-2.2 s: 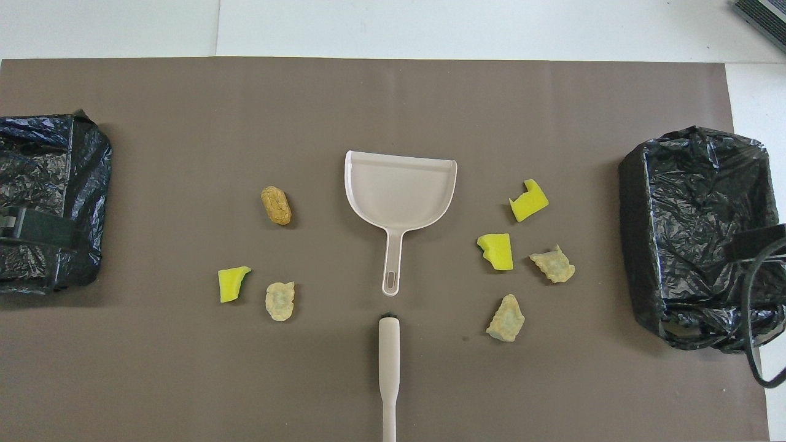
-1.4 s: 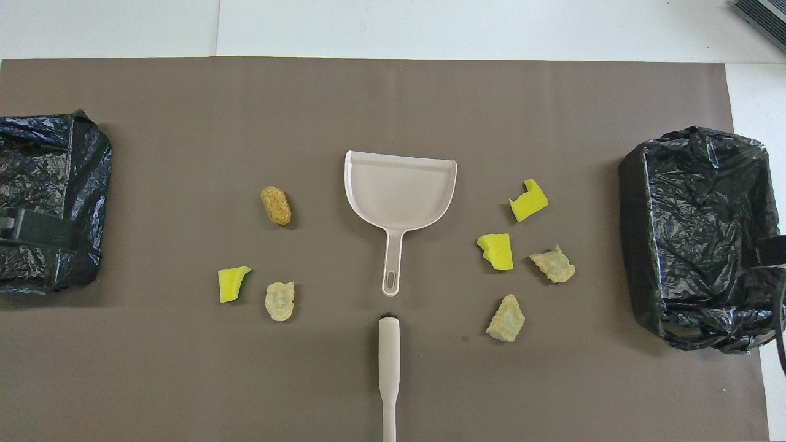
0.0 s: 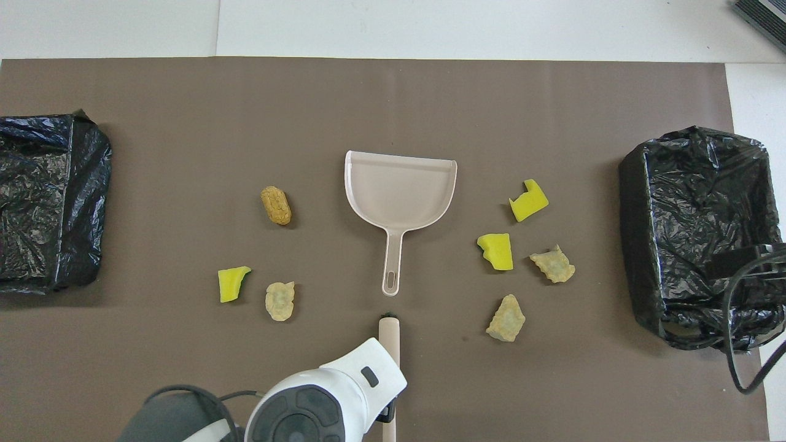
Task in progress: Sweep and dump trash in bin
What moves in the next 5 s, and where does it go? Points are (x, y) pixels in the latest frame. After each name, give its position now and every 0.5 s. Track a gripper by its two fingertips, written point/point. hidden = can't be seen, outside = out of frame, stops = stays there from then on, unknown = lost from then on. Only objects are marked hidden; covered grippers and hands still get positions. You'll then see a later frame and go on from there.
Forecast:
beige hand brush: (389, 382) (389, 382) (390, 382) (388, 382) (370, 373) (328, 344) (296, 336) (264, 305) (231, 244) (220, 221) (240, 191)
pale oval dumpling: (280, 301) (280, 301) (280, 301) (280, 301) (280, 301) (280, 301) (280, 301) (268, 278) (246, 234) stops
robot's left gripper: (375, 402)/(317, 393) outside/(363, 441) outside/(375, 440) (397, 441)/(383, 440) (357, 412)/(343, 412) (322, 387)/(308, 383) (276, 382)/(265, 374) (221, 337)/(212, 327) (195, 275)/(186, 265) (214, 244)/(201, 241) (286, 192)/(275, 198)
robot's right gripper: outside/(716, 269) outside/(716, 272) outside/(715, 275) outside/(715, 275) (734, 270)/(663, 274) (537, 244)/(480, 235) (461, 254)/(412, 239) (417, 267)/(371, 256) (411, 279)/(365, 273) (405, 275)/(385, 273) (421, 276)/(405, 276)

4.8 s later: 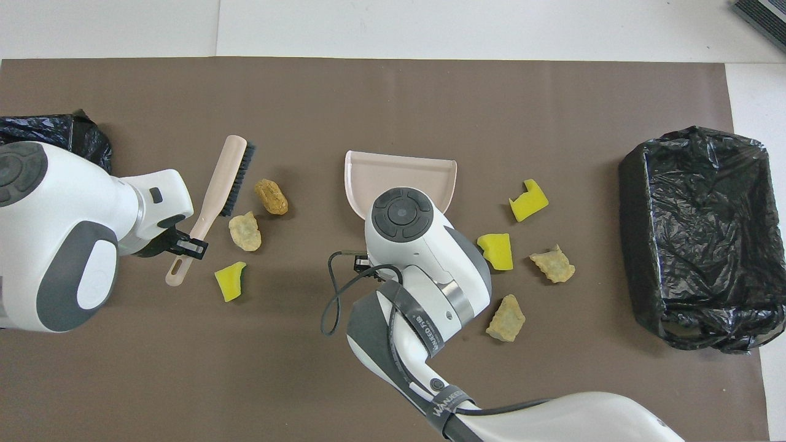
beige dustpan: (399, 203) (429, 198) (445, 209) (441, 234) (414, 268) (382, 277) (371, 283) stops
beige hand brush: (215, 205) (280, 169) (263, 228) (243, 274) (203, 288) (190, 288) (205, 293) (251, 294) (304, 296) (308, 288) (272, 271)
brown nugget: (271, 196) hidden hidden (237, 228) (234, 223) (233, 209) stops
pale oval dumpling: (246, 231) (246, 231) hidden hidden (219, 249) (205, 242) (221, 246) (264, 248) (319, 249) (345, 249) (352, 248)
yellow sponge piece: (230, 281) (230, 281) (229, 285) hidden (229, 285) (227, 285) (234, 286) (273, 288) (329, 281) (354, 286) (356, 292)
robot's left gripper: (257, 207)/(245, 211) (312, 199)/(302, 206) (293, 275)/(281, 282) (267, 312)/(252, 318) (204, 332)/(189, 335) (202, 330)/(189, 333) (214, 338)/(201, 339) (271, 338)/(258, 340) (344, 344)/(331, 345) (345, 364)/(331, 364) (303, 355)/(288, 354)
robot's right gripper: (409, 278)/(394, 277) (457, 271)/(439, 274) (518, 256)/(504, 267) (537, 248)/(534, 264) (503, 270)/(501, 287) (473, 290)/(469, 306) (459, 300)/(453, 316) stops

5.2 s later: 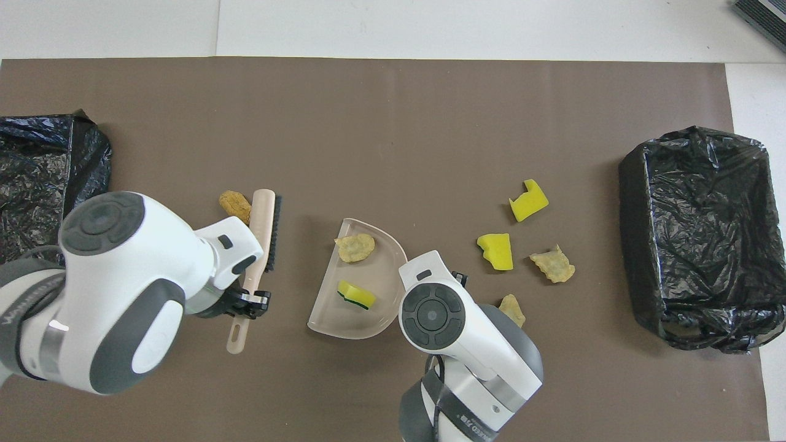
beige dustpan: (366, 286) (366, 286) (366, 286) (366, 286) (366, 286) (367, 285) (377, 275) (412, 239) (471, 211) (617, 208) (742, 207)
beige hand brush: (254, 263) (179, 193) (204, 216) (259, 266) (307, 294) (327, 309) (294, 349) (323, 387) (360, 405) (365, 408) (369, 410)
brown nugget: (237, 207) (237, 207) (246, 213) (299, 246) (346, 272) (373, 284) (377, 275) (412, 239) (471, 211) (615, 209) (740, 207)
pale oval dumpling: (355, 248) (355, 248) (355, 248) (356, 248) (363, 248) (368, 249) (369, 239) (406, 201) (463, 172) (597, 169) (720, 169)
yellow sponge piece: (356, 295) (356, 295) (356, 295) (356, 295) (359, 297) (373, 306) (375, 298) (406, 262) (461, 236) (608, 236) (733, 234)
robot's left gripper: (260, 317)/(245, 316) (176, 241)/(163, 239) (188, 256)/(177, 252) (251, 312)/(239, 308) (334, 351)/(320, 349) (306, 357)/(292, 356) (294, 401)/(277, 400) outside outside outside outside
robot's right gripper: (453, 300)/(448, 315) (453, 300)/(448, 315) (453, 300)/(448, 315) (453, 300)/(448, 315) (453, 300)/(448, 315) (453, 300)/(448, 315) (457, 296)/(452, 311) (491, 267)/(483, 282) (595, 236)/(588, 253) (750, 216)/(749, 235) outside

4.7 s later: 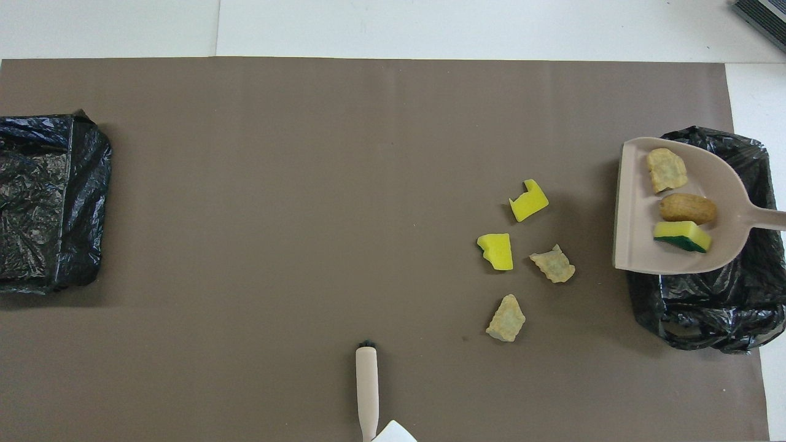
beige dustpan: (690, 207) (769, 208) (752, 222) (742, 231) (740, 236) (740, 234) (750, 230) (774, 218) (732, 184) (626, 145) (512, 130)
brown nugget: (688, 209) (766, 206) (720, 218) (683, 231) (670, 250) (669, 258) (668, 258) (668, 258) (668, 258) hidden hidden
pale oval dumpling: (666, 169) (748, 168) (715, 185) (697, 197) (692, 202) (670, 201) (658, 200) (658, 200) hidden (658, 200) hidden
yellow sponge piece: (682, 236) (759, 233) (735, 242) (724, 249) (712, 249) (700, 251) (695, 258) (697, 254) (710, 253) hidden hidden
robot's left gripper: outside outside (327, 349)/(272, 345) (195, 248)/(130, 248) (125, 224)/(52, 215) (99, 242)/(23, 228) (89, 241)/(13, 229) stops
robot's right gripper: outside outside outside outside outside outside outside outside outside (764, 147)/(756, 169) (567, 194)/(551, 206)

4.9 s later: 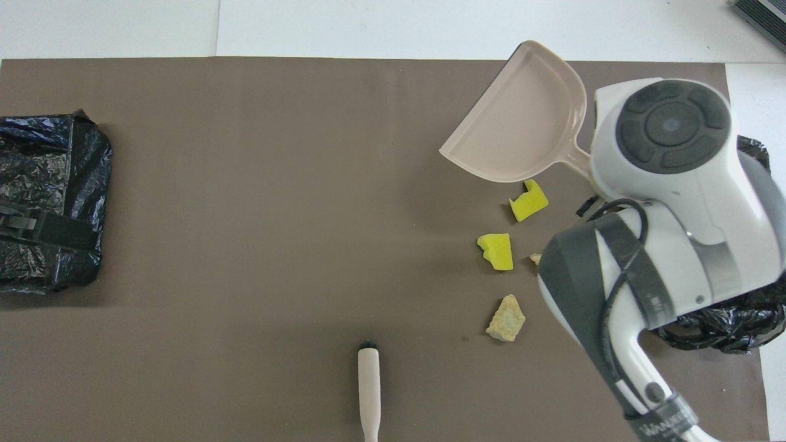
beige dustpan: (531, 126) (450, 143) (382, 177) (368, 185) (364, 191) stops
robot's left gripper: (90, 241)/(14, 229) (90, 241)/(15, 229) (90, 241)/(15, 229) (90, 241)/(15, 229) (90, 241)/(15, 229) (91, 242)/(16, 230) (117, 235)/(42, 225) (300, 222)/(241, 223) (377, 237)/(328, 239) (386, 239)/(341, 241) (382, 244)/(357, 245)
robot's right gripper: (610, 178)/(595, 194) (477, 227)/(459, 231) (389, 258)/(372, 259) (373, 265)/(356, 265) (372, 267)/(356, 267) (386, 268)/(349, 268) (400, 298)/(347, 296) (394, 407)/(340, 411) outside outside outside

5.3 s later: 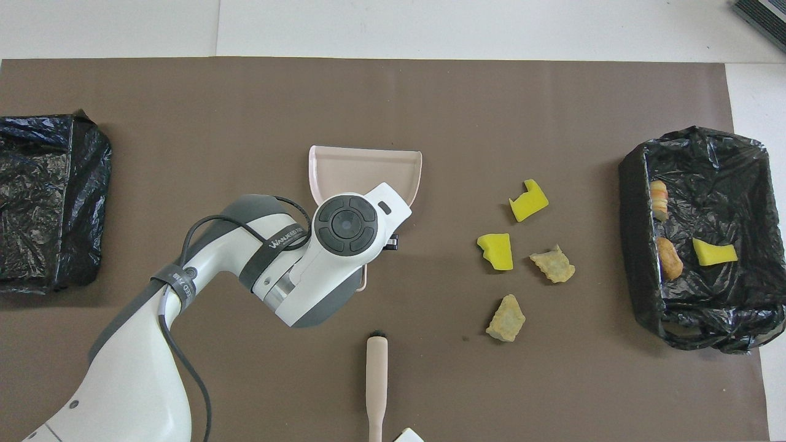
beige dustpan: (365, 194) (345, 208) (369, 252) (398, 285) (397, 294) (395, 298) (395, 298) (395, 298) (397, 301) (405, 314) (407, 322)
beige hand brush: (376, 400) (440, 380) (536, 319) (596, 272) (571, 255) (528, 271) (468, 292) (455, 301) (527, 310) (563, 356) (549, 357)
notched yellow sponge piece: (529, 201) (529, 201) (529, 201) (529, 201) (526, 202) (499, 205) (456, 209) stops
yellow sponge piece: (496, 250) (496, 250) (496, 250) (496, 250) (496, 250) (487, 255) (438, 276) (402, 284) (405, 286) (415, 298) (418, 307)
pale crimped dumpling: (554, 264) (554, 264) (554, 264) (554, 264) (549, 267) (516, 287) (478, 308) stops
pale triangular dumpling: (506, 319) (506, 319) (506, 319) (506, 319) (506, 319) (504, 323) (494, 338) hidden (495, 340) stops
robot's left gripper: (372, 244)/(357, 244) (326, 253)/(312, 244) (326, 280)/(318, 265) (351, 304)/(348, 287) (349, 317)/(346, 300) (347, 321)/(343, 305) (347, 322)/(343, 306) (347, 322)/(343, 306) (347, 323)/(344, 307) (358, 335)/(356, 318) (358, 341)/(357, 324)
robot's right gripper: outside outside (554, 393)/(538, 394) (625, 332)/(610, 335) (602, 305)/(588, 309) (554, 321)/(541, 324) (493, 347)/(481, 351) (461, 364)/(448, 367) (565, 370)/(550, 373) (585, 432)/(570, 432) (551, 415)/(537, 414)

